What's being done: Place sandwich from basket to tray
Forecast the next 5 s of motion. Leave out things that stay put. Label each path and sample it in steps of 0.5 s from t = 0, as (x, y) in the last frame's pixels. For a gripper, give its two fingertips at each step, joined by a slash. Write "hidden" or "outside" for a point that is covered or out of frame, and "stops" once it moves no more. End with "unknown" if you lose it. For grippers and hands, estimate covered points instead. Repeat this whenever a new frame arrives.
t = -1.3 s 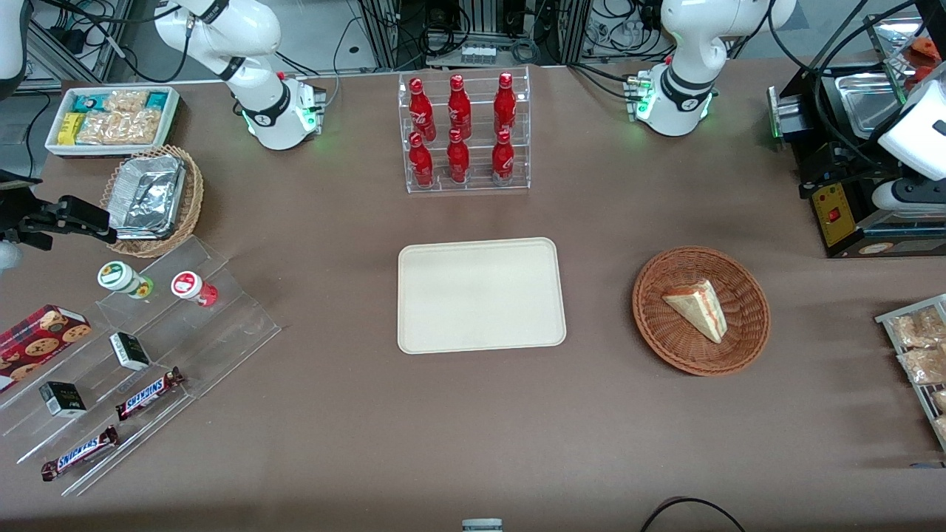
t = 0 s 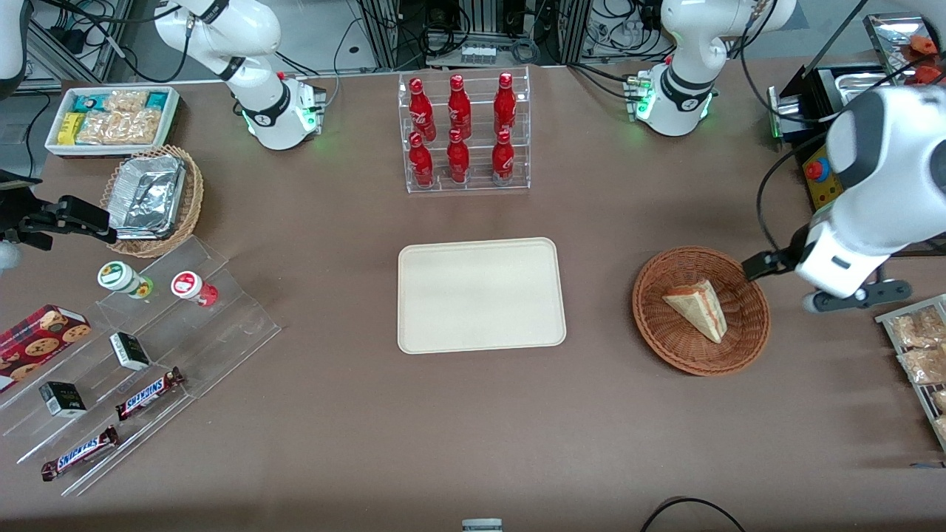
wrapped triangular sandwich: (698, 309) (698, 309) (698, 309) (701, 312) (704, 315) (662, 308) (606, 299) (518, 306) (489, 301) (482, 297) (480, 296)
gripper: (749, 277)/(799, 268) (716, 300)/(756, 283) (689, 301)/(725, 283) (687, 300)/(716, 285) (701, 301)/(710, 296) (694, 282)/(701, 280) (605, 268)/(613, 266) (515, 280)/(521, 280) (483, 280)/(489, 280) (479, 276)/(485, 275) (470, 275)/(493, 275)

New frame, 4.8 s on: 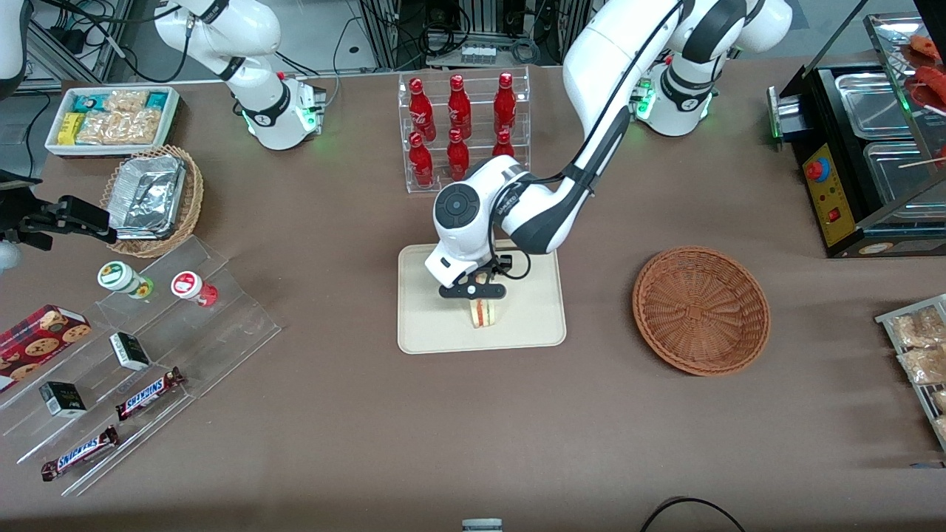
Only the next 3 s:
gripper: (474, 276)/(491, 275) (458, 278)/(497, 277) (473, 278)/(518, 272) (571, 259)/(622, 242) (664, 237)/(722, 223) (739, 225)/(800, 216) (771, 189)/(832, 187)

